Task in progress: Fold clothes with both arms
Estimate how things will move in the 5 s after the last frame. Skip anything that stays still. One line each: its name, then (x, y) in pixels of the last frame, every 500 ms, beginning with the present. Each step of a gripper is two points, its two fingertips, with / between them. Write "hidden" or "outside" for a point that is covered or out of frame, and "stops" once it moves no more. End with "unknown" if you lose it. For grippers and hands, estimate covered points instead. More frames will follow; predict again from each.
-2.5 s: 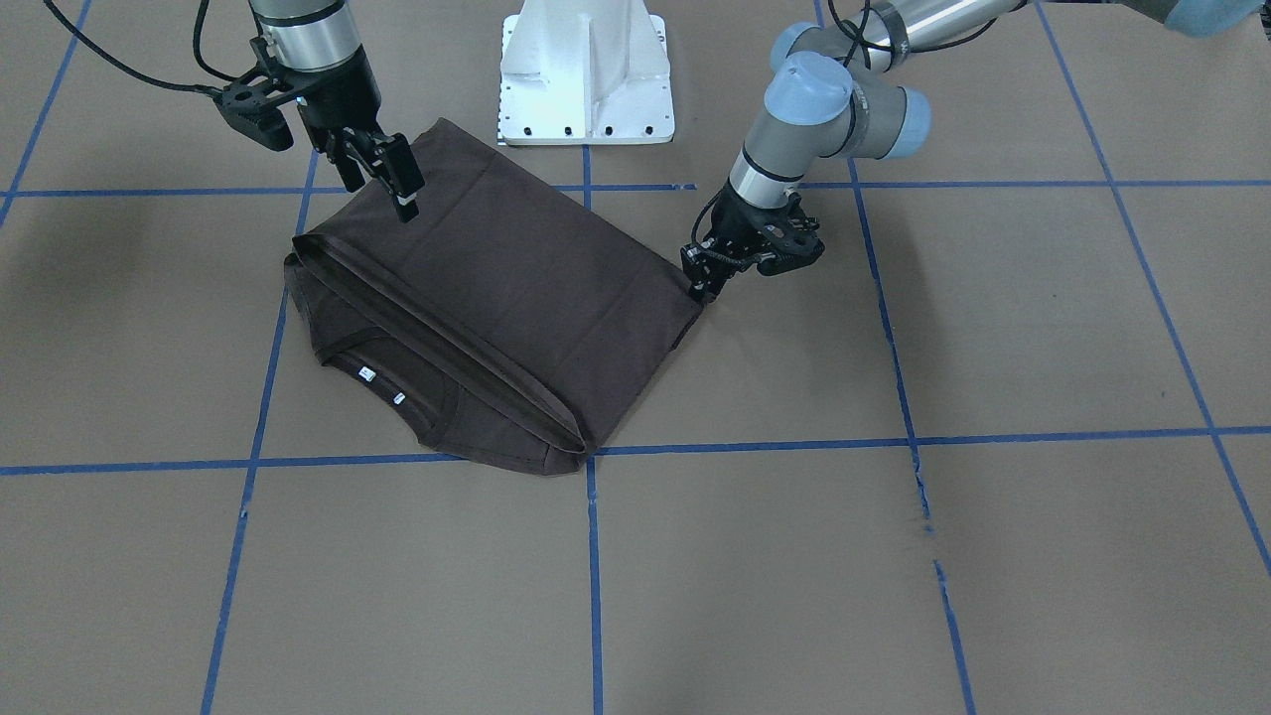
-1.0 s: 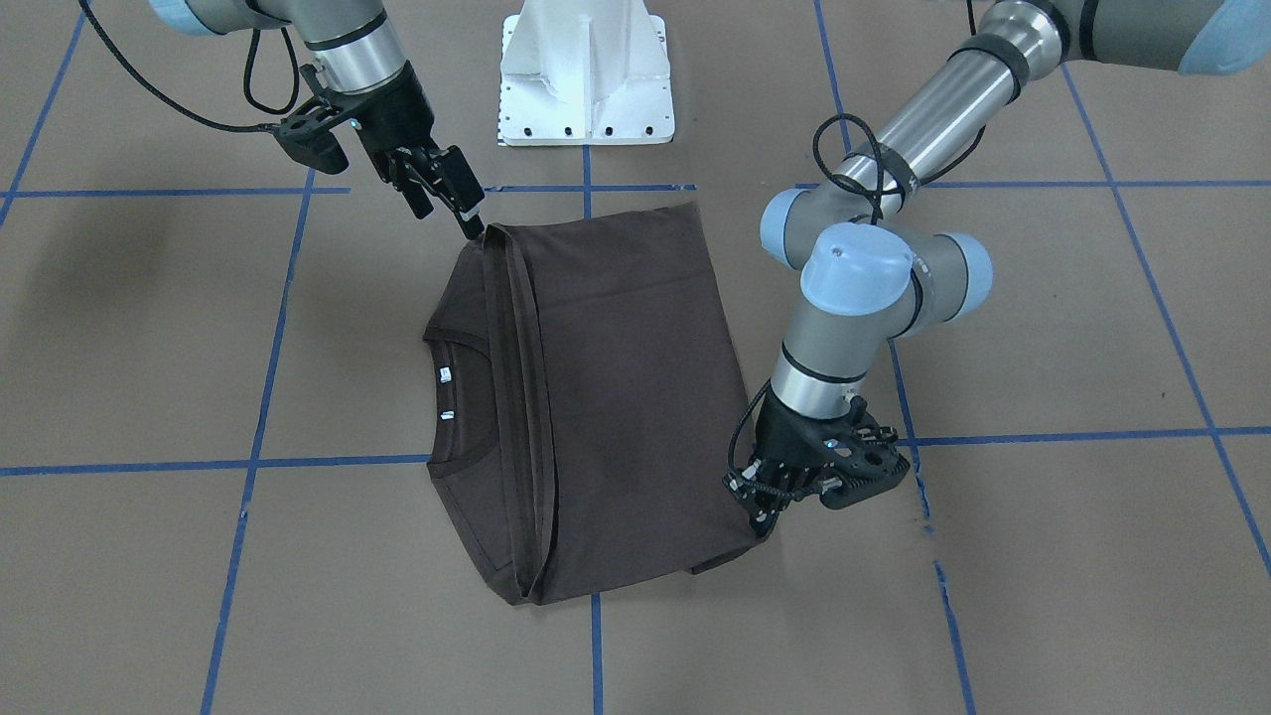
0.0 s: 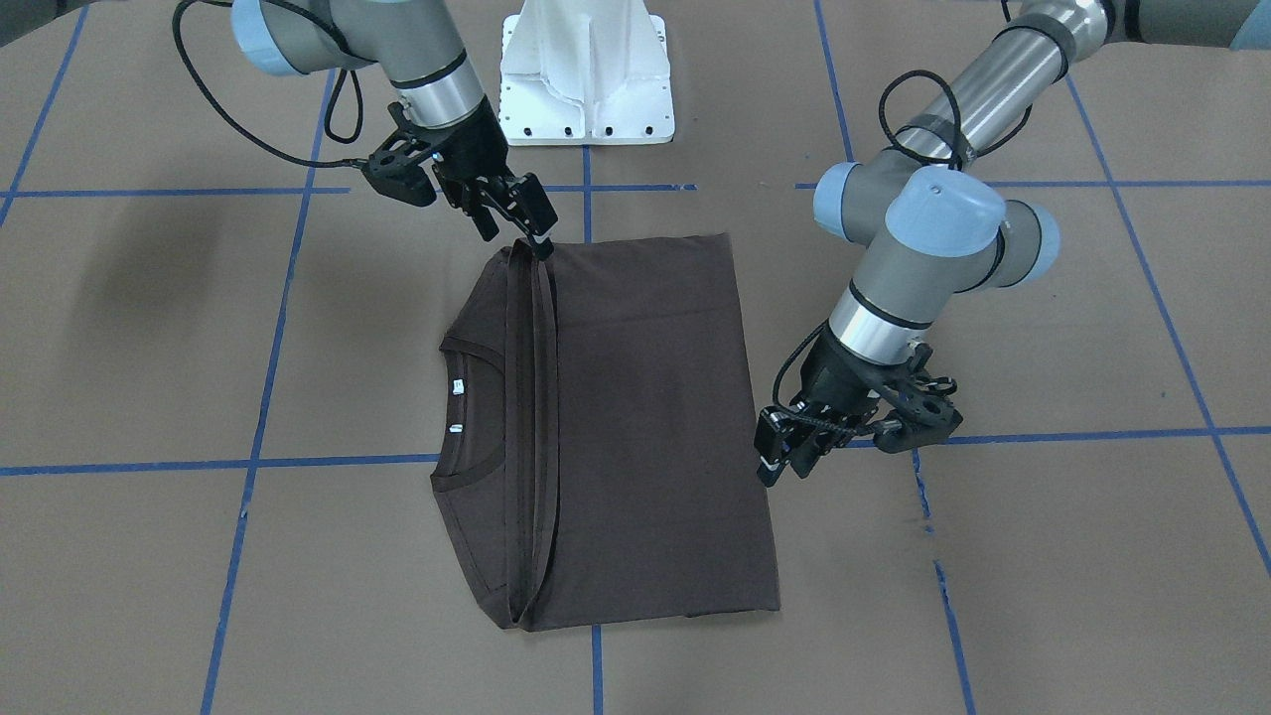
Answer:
robot's left gripper: (796, 477)/(765, 484) (812, 454)/(781, 461) stops
robot's right gripper: (551, 260)/(499, 244) (577, 284)/(521, 268) (561, 285)/(501, 270) (551, 274)/(488, 263) (506, 262)/(443, 254) (504, 248)/(441, 241) (519, 262)/(477, 244) (519, 270)/(486, 251) (526, 272)/(496, 254) (526, 268)/(505, 256) (519, 262)/(517, 261)

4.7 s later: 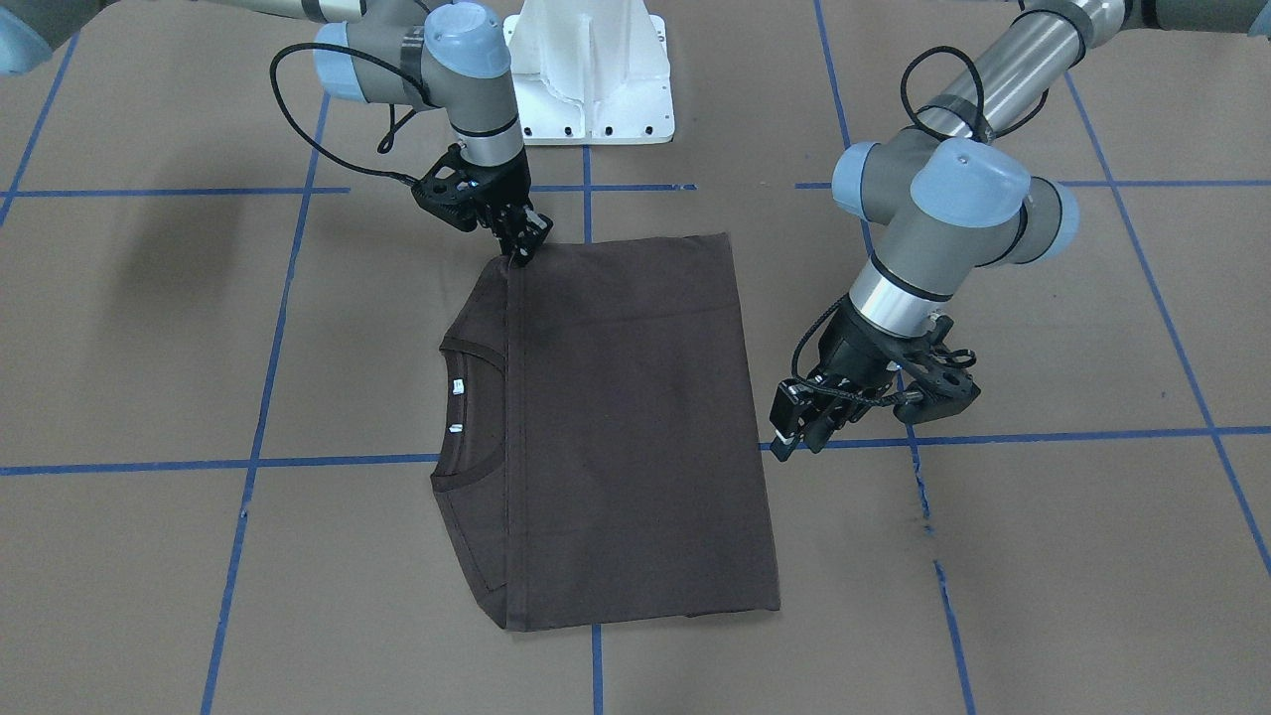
dark brown T-shirt: (612, 429) (609, 425) (606, 422) (604, 419) (603, 417) (602, 416) (601, 415) (600, 414) (586, 397) (564, 369) (556, 361)
robot's left gripper: (809, 450)/(778, 458) (811, 448)/(781, 456) (765, 381)/(738, 388) (710, 279)/(684, 287) (716, 231)/(691, 243) (713, 225)/(688, 237) (708, 230)/(689, 240) (692, 233)/(691, 233) (674, 218)/(673, 218) (660, 189)/(659, 190) (651, 195)/(650, 195)
robot's right gripper: (524, 266)/(510, 258) (520, 261)/(518, 260) (510, 249)/(509, 248) (501, 242)/(499, 241) (500, 241)/(499, 240) (500, 241)/(499, 240) (500, 240)/(499, 239) (500, 240)/(498, 239) (483, 209)/(481, 208) (478, 183)/(476, 182) (456, 226)/(454, 225)

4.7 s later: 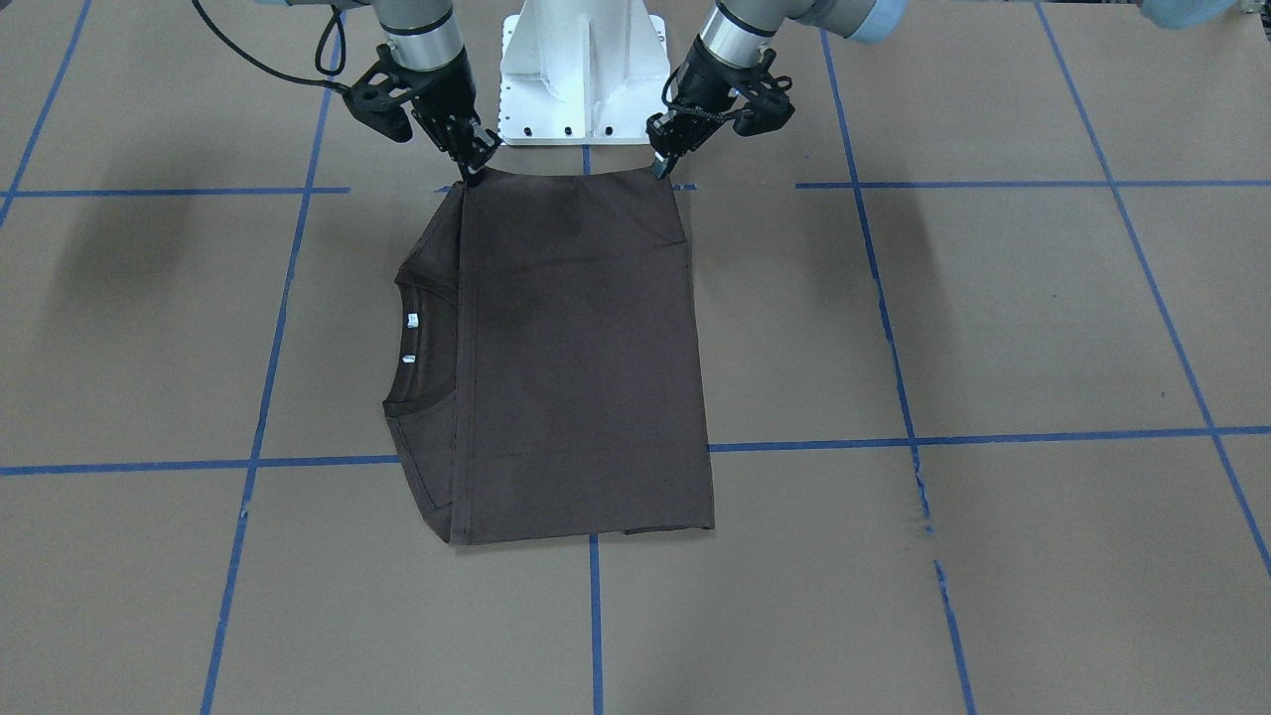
dark brown T-shirt: (556, 360) (556, 361) (553, 399) (552, 420) (552, 434) (552, 437) (552, 442) stops
robot's left gripper: (657, 182)/(656, 182) (653, 222)/(652, 222) (669, 293)/(668, 294) (669, 331)/(667, 331) (684, 379)/(683, 379) (693, 437)/(692, 437) (736, 527)/(714, 530) (817, 444)/(751, 440) (1066, 414)/(989, 394) outside outside
robot's right gripper: (473, 191)/(471, 190) (453, 254)/(451, 253) (456, 330)/(454, 329) (450, 367)/(448, 365) (452, 411)/(450, 409) (460, 471)/(458, 469) (454, 568)/(417, 540) (360, 574)/(297, 533) (35, 531)/outside outside outside

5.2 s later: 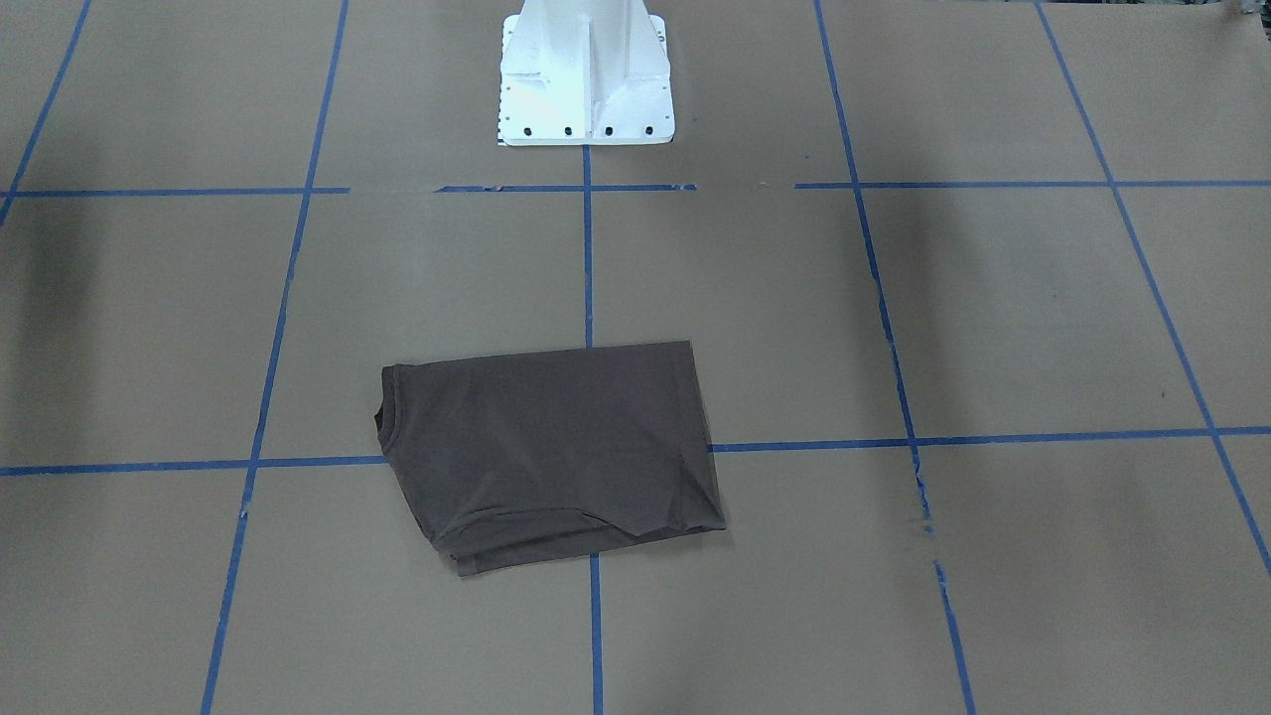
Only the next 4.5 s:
robot's left gripper: outside outside outside outside outside outside/(1256, 210) outside/(1242, 205) outside/(1269, 230) outside outside

